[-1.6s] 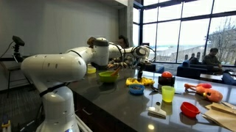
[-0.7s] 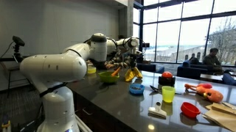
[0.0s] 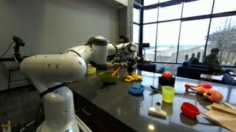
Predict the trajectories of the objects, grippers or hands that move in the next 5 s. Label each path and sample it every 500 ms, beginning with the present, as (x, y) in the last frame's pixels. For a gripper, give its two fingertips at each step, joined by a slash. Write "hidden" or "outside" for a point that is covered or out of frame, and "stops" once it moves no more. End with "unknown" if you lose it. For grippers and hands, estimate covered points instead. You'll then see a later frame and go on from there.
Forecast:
yellow cloth: (133, 77) (134, 78) (136, 80) (137, 81) (135, 80) (133, 79) (134, 79) (137, 81) (138, 81) (137, 80) (136, 79)
gripper: (129, 75)/(129, 75) (129, 79)/(128, 79) (132, 81)/(131, 81) (133, 82)/(133, 82) (131, 80)/(130, 80) (128, 77)/(128, 77) (130, 80)/(129, 80) (134, 83)/(133, 82) (135, 83)/(135, 83) (132, 79)/(132, 79) (132, 77)/(131, 77)

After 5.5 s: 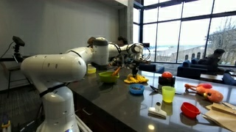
yellow cloth: (136, 79) (138, 79) (141, 75) (146, 74) (149, 71) (153, 68) (155, 66) (161, 59) (157, 42) (154, 31) (152, 28)
gripper: (133, 78)/(133, 77) (137, 77)/(137, 77) (140, 72)/(139, 72) (143, 71)/(143, 71) (149, 67)/(149, 67) (151, 63)/(151, 63) (151, 64)/(151, 64) (158, 56)/(158, 55) (156, 37)/(156, 36) (152, 25)/(151, 25) (151, 26)/(151, 26)

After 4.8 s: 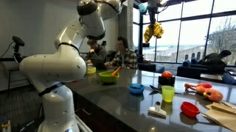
yellow cloth: (153, 32) (149, 23) (134, 9) (118, 11) (112, 19) (103, 22) (94, 23) (84, 24) (80, 29) (78, 34) hidden
gripper: (151, 27)/(151, 26) (148, 19)/(147, 18) (133, 3)/(133, 2) (117, 5)/(116, 3) (110, 14)/(109, 13) (112, 15)/(111, 14) (105, 15)/(105, 14) (83, 16)/(82, 15) (77, 23)/(76, 22) (75, 27)/(74, 26) (73, 31)/(72, 30)

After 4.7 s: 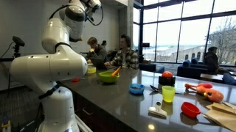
gripper: (74, 29)/(73, 28) (73, 31)/(73, 30) (69, 35)/(68, 34) (67, 46)/(66, 45) (81, 54)/(80, 54) (82, 55)/(81, 55) (78, 56)/(77, 56) (74, 58)/(73, 57) (76, 58)/(75, 58) (83, 59)/(82, 58) (83, 59)/(83, 59)

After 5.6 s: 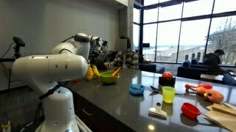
gripper: (90, 67)/(90, 67) (96, 70)/(96, 70) stops

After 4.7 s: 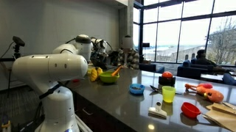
gripper: (96, 70)/(95, 70) (96, 70)/(95, 70) (96, 70)/(95, 70) (96, 70)/(95, 70) (96, 70)/(95, 70) (96, 70)/(95, 70) (97, 69)/(96, 69) (97, 59)/(95, 60) (100, 59)/(97, 60) (100, 59)/(97, 60) (99, 55)/(96, 56)

